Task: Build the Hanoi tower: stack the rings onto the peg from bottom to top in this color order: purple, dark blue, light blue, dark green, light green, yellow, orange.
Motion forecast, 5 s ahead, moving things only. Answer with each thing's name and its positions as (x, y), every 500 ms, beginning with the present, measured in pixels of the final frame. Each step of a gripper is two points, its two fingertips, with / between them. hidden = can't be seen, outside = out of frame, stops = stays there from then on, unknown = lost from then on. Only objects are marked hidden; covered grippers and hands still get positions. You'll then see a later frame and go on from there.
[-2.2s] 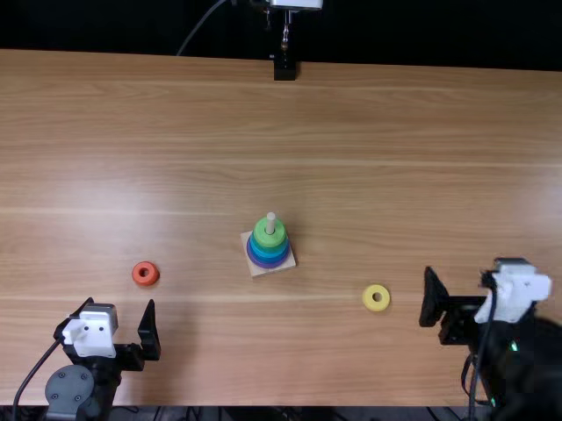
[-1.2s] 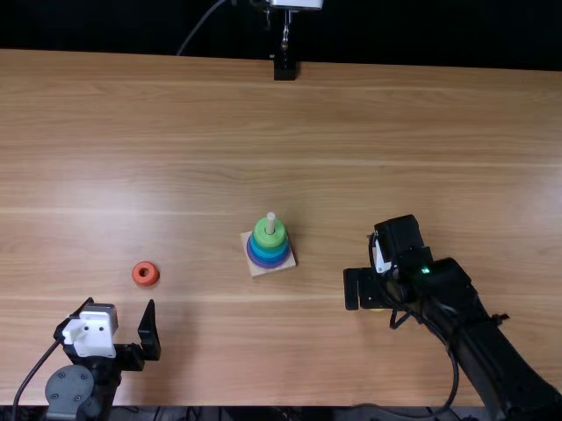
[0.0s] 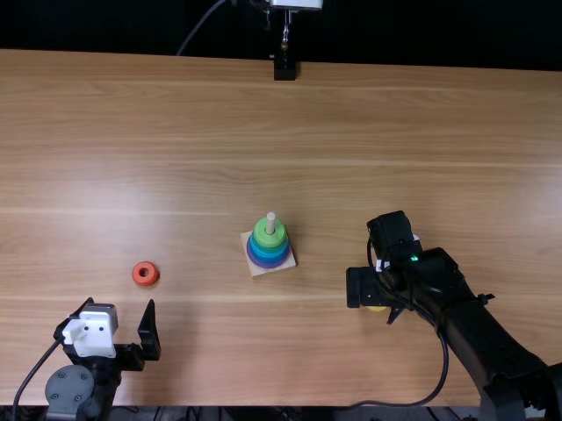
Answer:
robot's right gripper: (352, 290)/(403, 289) (355, 299)/(406, 298) (364, 299)/(398, 298) (357, 293)/(384, 292) (331, 278)/(361, 273) (299, 252)/(329, 244) (274, 225)/(305, 216) (257, 217)/(287, 207) (254, 220)/(283, 210) (250, 224)/(287, 211) (229, 202)/(280, 187)

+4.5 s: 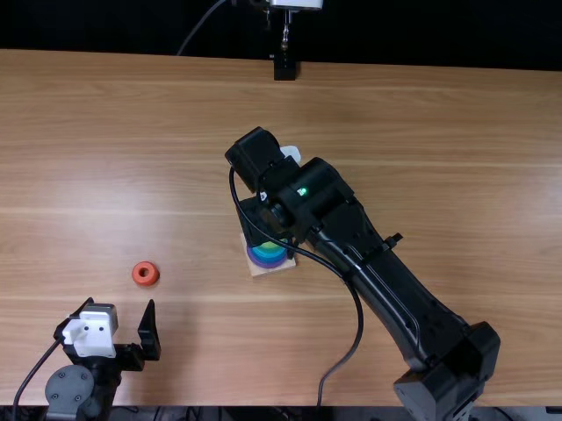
robot's left gripper: (96, 300)/(153, 302) (97, 300)/(153, 302) (96, 300)/(153, 302) (97, 300)/(153, 302) (96, 300)/(153, 302) (97, 301)/(153, 303) (96, 300)/(153, 303) (96, 300)/(153, 302) (96, 300)/(153, 303) (77, 290)/(139, 290) (81, 309)/(140, 302)
robot's right gripper: (249, 224)/(288, 211) (226, 198)/(278, 183) (350, 141)/(408, 146) (438, 199)/(505, 205) (417, 272)/(481, 269) (407, 291)/(467, 287) stops

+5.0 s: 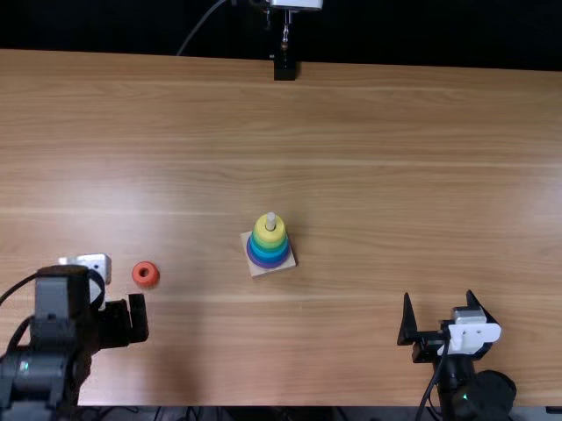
robot's left gripper: (81, 309)/(140, 302) (98, 316)/(153, 312) (110, 281)/(162, 281) (115, 272)/(166, 273) (116, 273)/(166, 275) (130, 274)/(153, 274) (127, 275)/(151, 276) (144, 253)/(170, 256) (182, 215)/(210, 217) (221, 202)/(249, 205) (246, 212)/(274, 215)

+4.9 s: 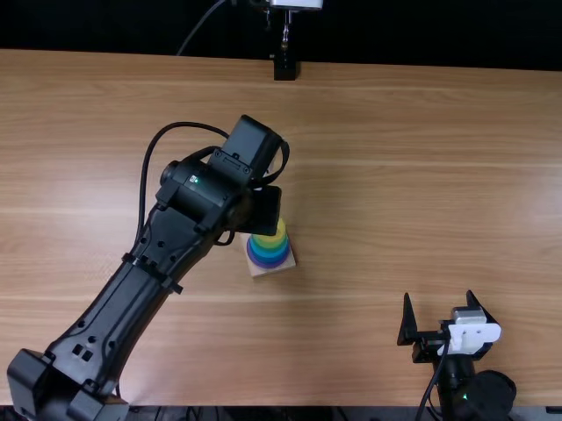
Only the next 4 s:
robot's left gripper: (244, 211)/(272, 214) (257, 211)/(285, 214) (260, 212)/(288, 215) (260, 212)/(288, 216) (243, 219)/(289, 225) (207, 167)/(262, 164) (118, 157)/(180, 159) (66, 211)/(134, 216) (77, 278)/(140, 282)

